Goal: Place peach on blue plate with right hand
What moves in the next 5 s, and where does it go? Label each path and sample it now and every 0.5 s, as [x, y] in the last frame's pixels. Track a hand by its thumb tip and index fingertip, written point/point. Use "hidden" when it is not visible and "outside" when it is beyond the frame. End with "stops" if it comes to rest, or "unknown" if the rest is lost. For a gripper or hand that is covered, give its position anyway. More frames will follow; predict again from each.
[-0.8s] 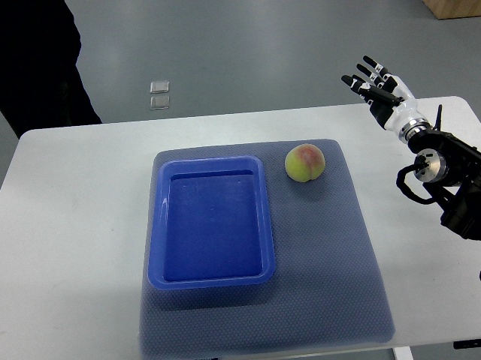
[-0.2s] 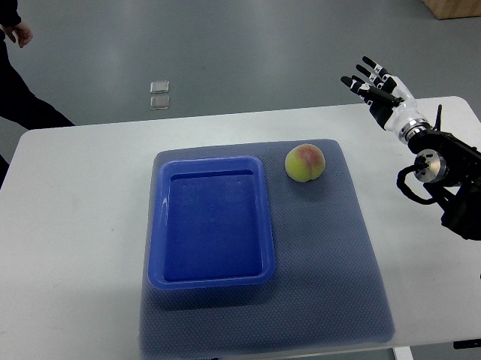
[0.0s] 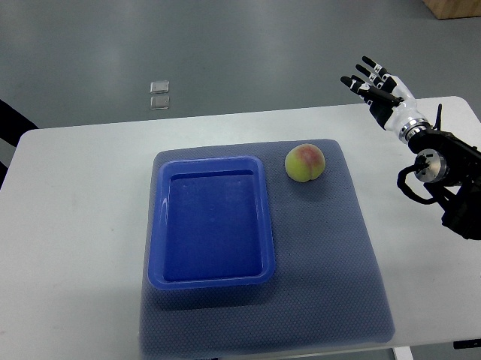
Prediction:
yellow-red peach: [304, 163] [304, 163] [304, 163] [304, 163] [304, 163] [304, 163] [293, 163] [252, 156] [214, 164] [208, 189] [211, 204]
right robot hand: [342, 79]/[364, 58] [337, 84]/[356, 57] [325, 97]/[336, 60] [304, 137]/[291, 88] [308, 177]/[270, 138] [311, 181]/[276, 151] [302, 180]/[271, 156] [262, 173]/[229, 150] [226, 180]/[189, 158] [220, 205]/[183, 185] [230, 218]/[183, 193]

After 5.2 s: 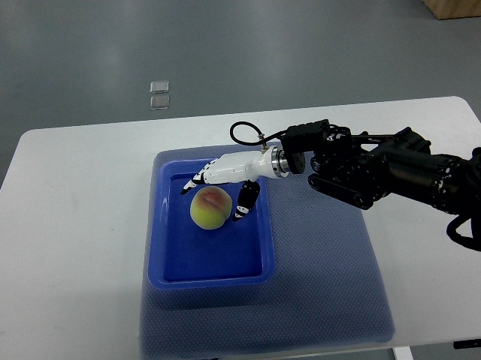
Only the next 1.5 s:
right robot hand: [234, 220]/[182, 193] [214, 162]/[168, 115] [290, 98]/[298, 50] [335, 90]/[358, 65]

